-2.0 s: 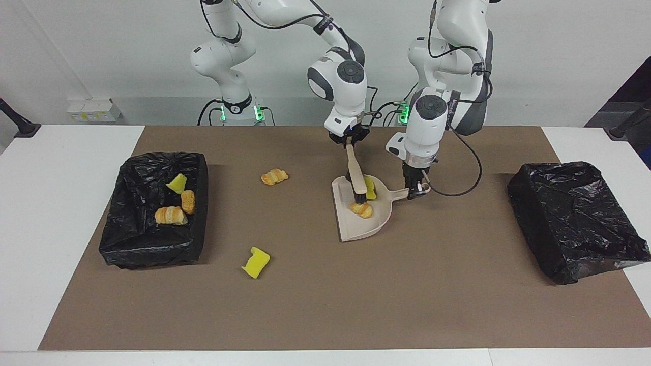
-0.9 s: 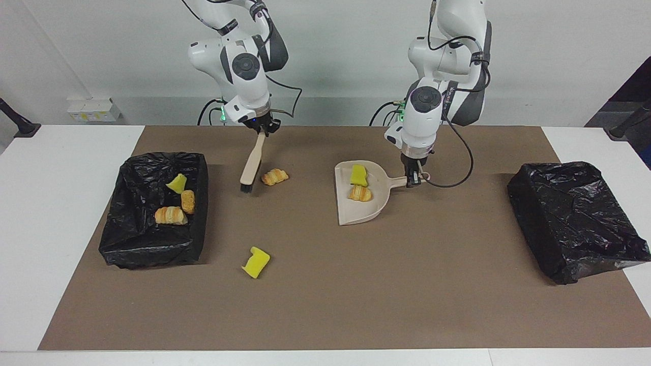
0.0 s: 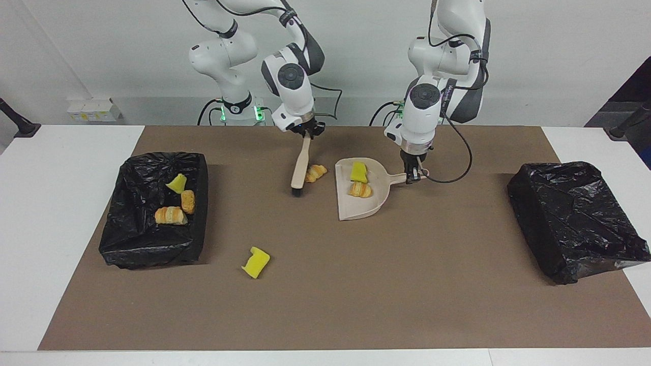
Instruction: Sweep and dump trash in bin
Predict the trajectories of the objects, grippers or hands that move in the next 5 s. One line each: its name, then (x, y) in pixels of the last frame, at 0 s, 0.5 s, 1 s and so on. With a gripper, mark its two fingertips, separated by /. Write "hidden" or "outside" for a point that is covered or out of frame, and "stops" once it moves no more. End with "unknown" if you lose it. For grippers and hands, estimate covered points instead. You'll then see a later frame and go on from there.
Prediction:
beige hand brush: (301, 165) (335, 171) (351, 175) (319, 184) (275, 205) (234, 237) (252, 252) (311, 225) (347, 194) (342, 182) (332, 174)
beige dustpan: (363, 188) (368, 193) (374, 201) (380, 222) (382, 243) (380, 246) (377, 242) (370, 234) (365, 228) (366, 226) (370, 226)
small croissant: (359, 190) (369, 197) (384, 208) (393, 228) (396, 249) (394, 250) (390, 246) (382, 239) (376, 233) stops
small croissant: (315, 173) (347, 183) (366, 195) (369, 217) (370, 238) (367, 242) (364, 238) (362, 229) (362, 222) stops
yellow sponge piece: (359, 172) (369, 179) (382, 189) (389, 208) (390, 227) (387, 228) (384, 224) (378, 218) stops
yellow sponge piece: (256, 262) (256, 262) (256, 262) (256, 262) (256, 262) (256, 262) (263, 258) (323, 232) (362, 207) (357, 207) (350, 209)
robot's left gripper: (407, 176)/(409, 183) (406, 178)/(409, 185) (418, 184)/(421, 192) (428, 200)/(433, 208) (429, 219)/(435, 227) (425, 217)/(431, 225) (421, 214)/(426, 222) (413, 208)/(418, 216) (410, 207)/(414, 215) (413, 209)/(417, 217) (415, 210)/(418, 218)
robot's right gripper: (309, 137)/(315, 138) (347, 146)/(355, 146) (343, 147)/(350, 145) (312, 155)/(319, 153) (271, 173)/(279, 172) (225, 206)/(233, 205) (248, 215)/(256, 215) (311, 192)/(318, 192) (345, 155)/(352, 154) (330, 148)/(338, 148) (323, 139)/(331, 139)

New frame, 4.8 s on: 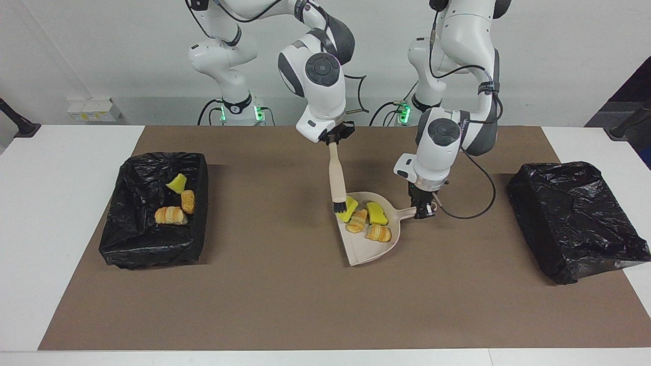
beige hand brush: (337, 177) (323, 168) (322, 156) (351, 146) (358, 147) stops
beige dustpan: (368, 226) (372, 228) (396, 229) (452, 225) (517, 209) (580, 189) (604, 189) (614, 191) (612, 179) (590, 180) (535, 204)
small croissant: (378, 233) (383, 235) (406, 236) (462, 234) (529, 217) (594, 196) (619, 197) (587, 222) stops
small croissant: (357, 221) (362, 222) (384, 223) (439, 220) (505, 204) (568, 185) (588, 187) (566, 207) stops
yellow sponge piece: (376, 213) (381, 214) (404, 215) (458, 211) (521, 196) (584, 176) (611, 175) (595, 193) stops
yellow sponge piece: (348, 208) (353, 209) (375, 209) (429, 204) (493, 189) (555, 170) (573, 174) (547, 194) stops
robot's left gripper: (414, 210)/(418, 218) (419, 211)/(423, 219) (443, 211)/(448, 220) (497, 208)/(503, 217) (559, 195)/(566, 204) (633, 168)/(642, 176) outside outside outside outside (584, 164)/(594, 172)
robot's right gripper: (328, 143)/(336, 142) (316, 135)/(324, 135) (315, 127)/(322, 126) (352, 117)/(358, 117) (353, 123)/(360, 122) (353, 125)/(360, 125) (355, 130)/(362, 130) (347, 134)/(371, 134) (324, 132)/(351, 132) (260, 118)/(291, 121) (201, 115)/(235, 121)

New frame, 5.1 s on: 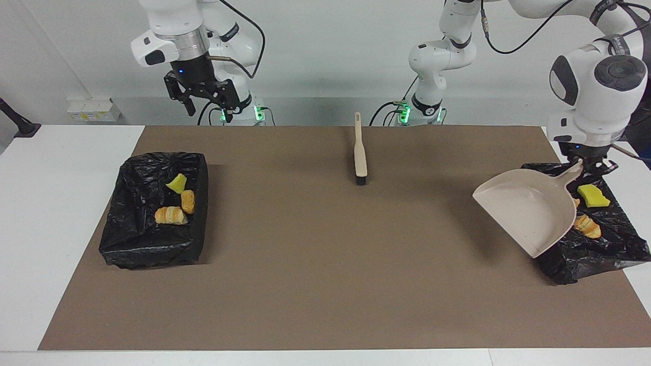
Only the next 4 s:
beige dustpan: (529, 206) (471, 234) (403, 251) (380, 250) stops
robot's left gripper: (576, 166)/(586, 174) (485, 190)/(496, 194) (403, 202)/(413, 204) (368, 204)/(377, 204) (367, 205)/(394, 204) (437, 210)/(469, 208) (496, 173)/(532, 173) (500, 141)/(536, 143) (501, 138)/(536, 140)
robot's right gripper: (195, 114)/(230, 121) (171, 120)/(209, 124) (162, 120)/(201, 124) stops

